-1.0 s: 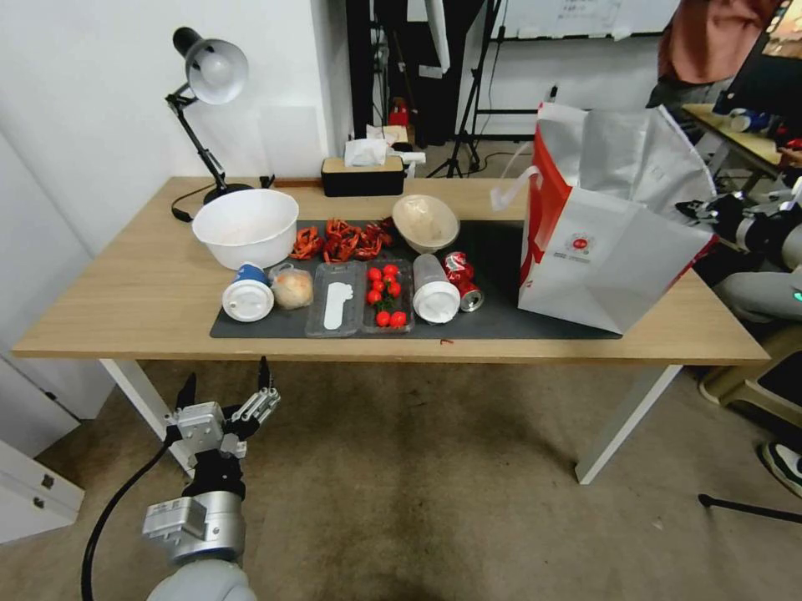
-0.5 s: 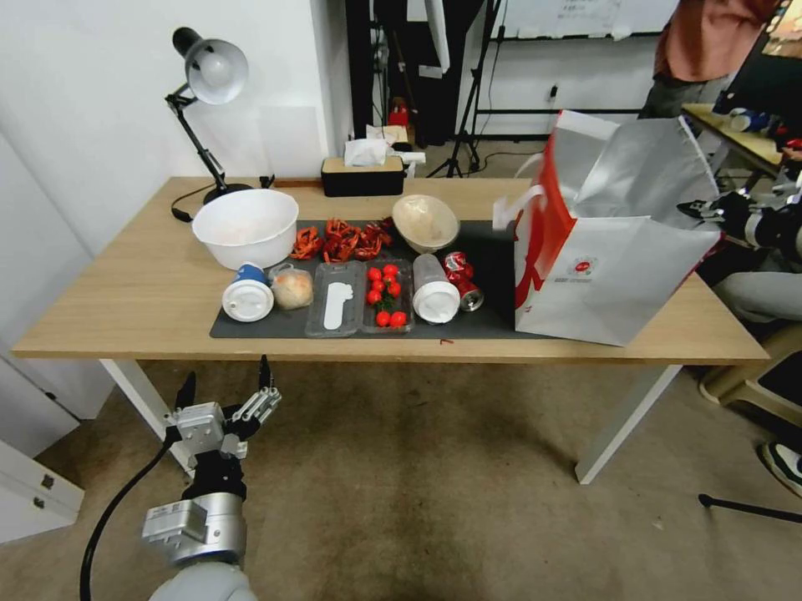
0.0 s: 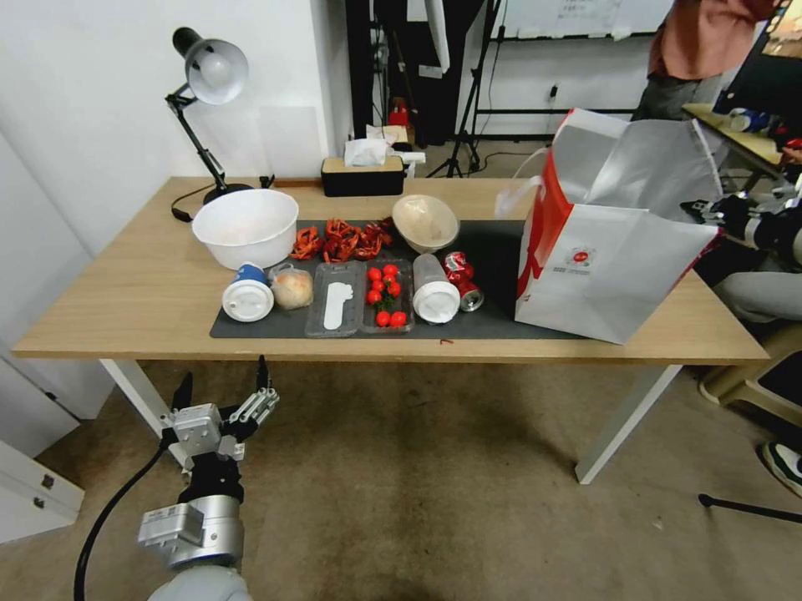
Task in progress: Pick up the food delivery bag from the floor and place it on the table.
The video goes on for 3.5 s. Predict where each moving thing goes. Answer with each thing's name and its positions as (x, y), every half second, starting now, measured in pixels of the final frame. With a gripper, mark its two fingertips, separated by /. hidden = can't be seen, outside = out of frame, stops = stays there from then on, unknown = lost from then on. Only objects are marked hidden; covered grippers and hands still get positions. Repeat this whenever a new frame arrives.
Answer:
robot's left gripper: (194, 373)/(263, 356) (193, 373)/(263, 357) (189, 372)/(259, 355) (185, 369)/(256, 352) (189, 365)/(261, 350) (208, 367)/(278, 356) (229, 377)/(295, 372) (236, 380)/(301, 375)
robot's right gripper: (687, 206)/(685, 205) (707, 207)/(682, 186) (732, 177)/(677, 152) (690, 139)/(626, 137) (640, 213)/(573, 222) (653, 324)/(584, 326) (636, 369)/(571, 366) (632, 373)/(568, 369)

